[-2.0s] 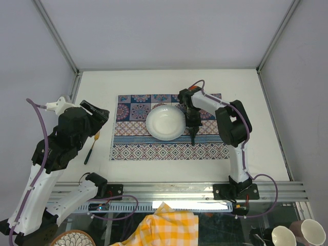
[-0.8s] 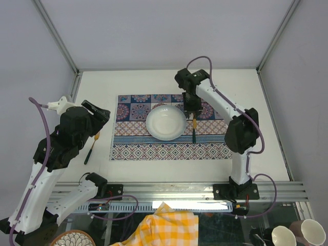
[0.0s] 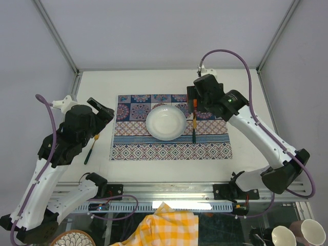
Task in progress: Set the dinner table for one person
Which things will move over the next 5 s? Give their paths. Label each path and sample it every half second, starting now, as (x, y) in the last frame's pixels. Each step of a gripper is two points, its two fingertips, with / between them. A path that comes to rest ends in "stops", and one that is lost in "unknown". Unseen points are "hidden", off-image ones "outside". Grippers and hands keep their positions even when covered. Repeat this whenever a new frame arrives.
robot's right gripper: (193, 106)/(212, 104) (200, 95)/(218, 96) (197, 96)/(212, 97) (197, 99)/(209, 99) (197, 95)/(208, 96) (202, 95)/(203, 95) (202, 95)/(202, 95) (201, 94)/(202, 94) (198, 94)/(200, 94) (198, 94)/(203, 94) (204, 78)/(214, 78)

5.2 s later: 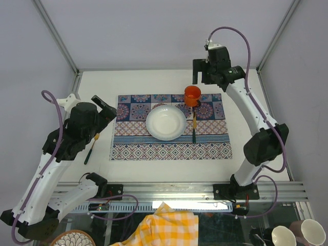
robot's left gripper: (100, 123)/(115, 109) (96, 123)/(108, 116) (96, 118)/(114, 110) (97, 99)/(116, 95) (79, 117)/(100, 114) (97, 117)/(114, 112) (117, 98)/(128, 91) (91, 94)/(108, 83) (106, 126)/(113, 111) (109, 116)/(110, 98) (115, 116)/(116, 105)
robot's right gripper: (195, 79)/(213, 78) (187, 91)/(204, 88) (185, 98)/(202, 95) (184, 100)/(201, 97) (182, 101)/(199, 98) (181, 102)/(198, 99) (181, 102)/(197, 100) stops

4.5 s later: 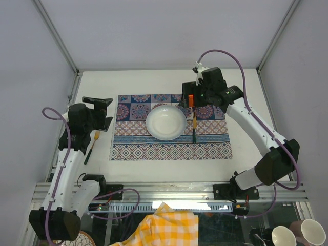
gold fork with green handle: (92, 146) (92, 146) (92, 146) (92, 146) (92, 146) (92, 146) (91, 143) (91, 141) (90, 140) (89, 135) (88, 133)
robot's left gripper: (111, 117)/(111, 99) (114, 118)/(115, 106) (105, 141)/(105, 138) (92, 154)/(91, 152) (91, 160)/(90, 158) (89, 156)/(87, 154) (86, 152)/(84, 150) (86, 150)/(82, 146) (86, 150)/(80, 145) (85, 142)/(81, 140) (86, 140)/(84, 139)
robot's right gripper: (180, 104)/(197, 102) (181, 104)/(197, 102) (181, 106)/(198, 104) (181, 109)/(198, 107) (183, 110)/(200, 109) (185, 112)/(202, 110) (185, 112)/(202, 111) stops

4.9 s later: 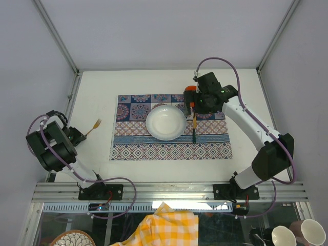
gold fork with green handle: (88, 133) (90, 133) (100, 117) (113, 110) (121, 116) (123, 118) (124, 114) (123, 117) (137, 122) (140, 122) (142, 122)
robot's left gripper: (86, 140)/(84, 139) (86, 140)/(85, 138) (85, 112)/(84, 110) (111, 109)/(111, 107) (122, 117)/(122, 115) (126, 119)/(125, 117) (126, 113)/(126, 111) (115, 115)/(116, 113) (135, 119)/(136, 117) (138, 115)/(139, 114) (138, 115)/(139, 114)
robot's right gripper: (185, 114)/(203, 113) (185, 116)/(203, 114) (182, 119)/(199, 118) (172, 121)/(187, 118) (164, 123)/(178, 117) (158, 126)/(172, 116) (144, 117)/(158, 106) (154, 119)/(169, 108) (143, 126)/(155, 114) (140, 133)/(148, 124) (144, 128)/(144, 128)

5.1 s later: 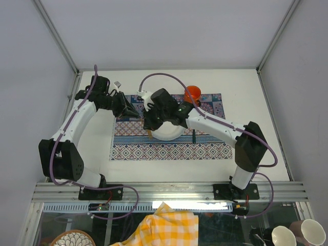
gold fork with green handle: (143, 122) (140, 116) (143, 119) (155, 117) (170, 110) (168, 127) (162, 128) (156, 129) (152, 129) (153, 128) (149, 134)
robot's left gripper: (137, 115)/(139, 114) (130, 110)/(131, 108) (116, 105)/(121, 102) (122, 108)/(126, 104) (122, 111)/(125, 107) (128, 112)/(132, 103) (146, 125)/(148, 116) (147, 124)/(148, 114) (146, 127)/(147, 120) (147, 129)/(148, 123) (114, 106)/(114, 103)
robot's right gripper: (144, 128)/(144, 128) (140, 121)/(140, 121) (146, 125)/(146, 125) (158, 122)/(158, 122) (174, 113)/(174, 113) (176, 128)/(176, 128) (172, 125)/(172, 125) (162, 131)/(162, 131) (157, 131)/(157, 131) (161, 126)/(161, 126) (159, 135)/(159, 135)

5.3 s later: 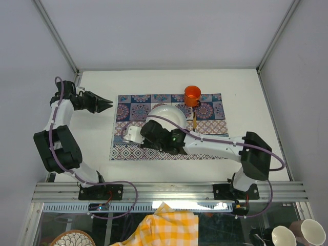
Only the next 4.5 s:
gold fork with green handle: (143, 142) (135, 147) (135, 151) stops
robot's left gripper: (112, 105)/(112, 102) (109, 105)/(109, 101) (110, 107)/(110, 104) (103, 101)/(107, 90) (118, 104)/(131, 103) (112, 105)/(124, 111) (121, 134)/(128, 145) (118, 142)/(124, 157) (125, 135)/(129, 148) (126, 140)/(130, 151)
robot's right gripper: (150, 138)/(150, 138) (139, 149)/(139, 149) (140, 154)/(141, 150) (140, 155)/(144, 143) (152, 149)/(159, 137) (158, 149)/(165, 136) (161, 148)/(169, 136) (157, 152)/(165, 139) stops

